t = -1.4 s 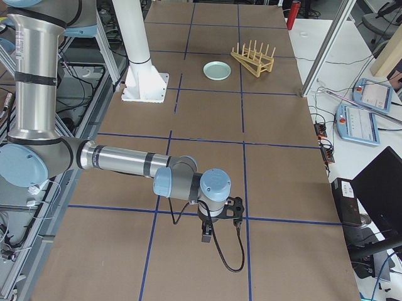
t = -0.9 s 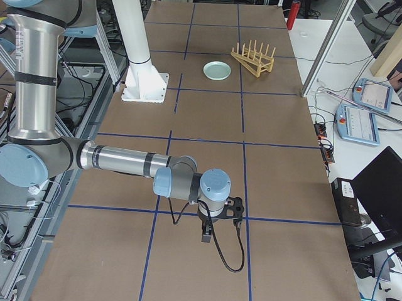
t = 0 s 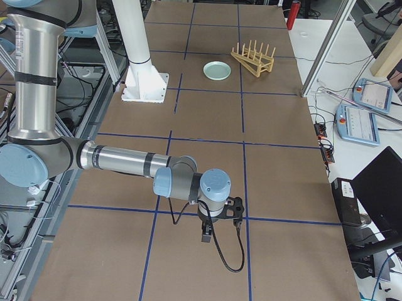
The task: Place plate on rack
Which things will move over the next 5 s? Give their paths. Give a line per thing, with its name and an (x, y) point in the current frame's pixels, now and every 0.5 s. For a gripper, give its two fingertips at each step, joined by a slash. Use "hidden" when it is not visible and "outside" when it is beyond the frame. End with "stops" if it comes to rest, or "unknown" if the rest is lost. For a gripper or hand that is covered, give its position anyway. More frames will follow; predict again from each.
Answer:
pale green plate: (217, 71) (217, 71) (217, 71) (217, 71) (217, 71) (217, 71) (217, 71) (217, 71) (217, 71) (219, 69) (231, 57)
robot's left gripper: outside outside outside (230, 9)/(229, 12) (230, 31)/(232, 35) (222, 53)/(224, 59) (220, 69)/(221, 78) (216, 75)/(217, 84) (216, 78)/(217, 83) (217, 80)/(217, 84) (220, 79)/(220, 80)

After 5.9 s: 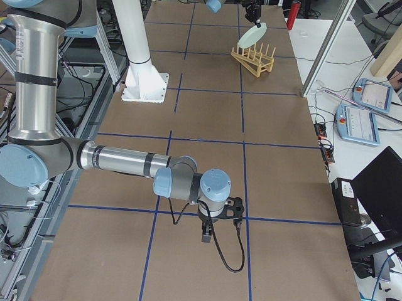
pale green plate: (252, 36) (266, 28) (269, 30) (270, 34) (267, 39) (265, 43) (265, 46) (265, 48) stops
robot's left gripper: (258, 32)/(258, 32) (269, 20)/(270, 19) (275, 19)/(275, 18) (272, 26)/(272, 26) (269, 32)/(269, 32) (267, 38)/(267, 38) (267, 40)/(267, 39) (266, 41)/(268, 39) (264, 35)/(270, 31) (253, 18)/(255, 20) (238, 4)/(237, 10)

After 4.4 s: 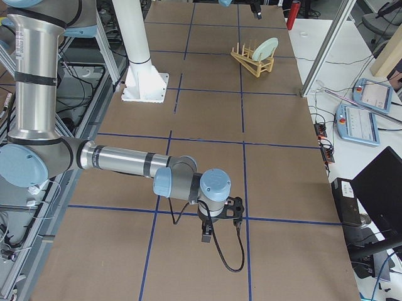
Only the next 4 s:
robot's left gripper: (255, 21)/(258, 22) (240, 6)/(239, 11) outside outside outside outside outside stops

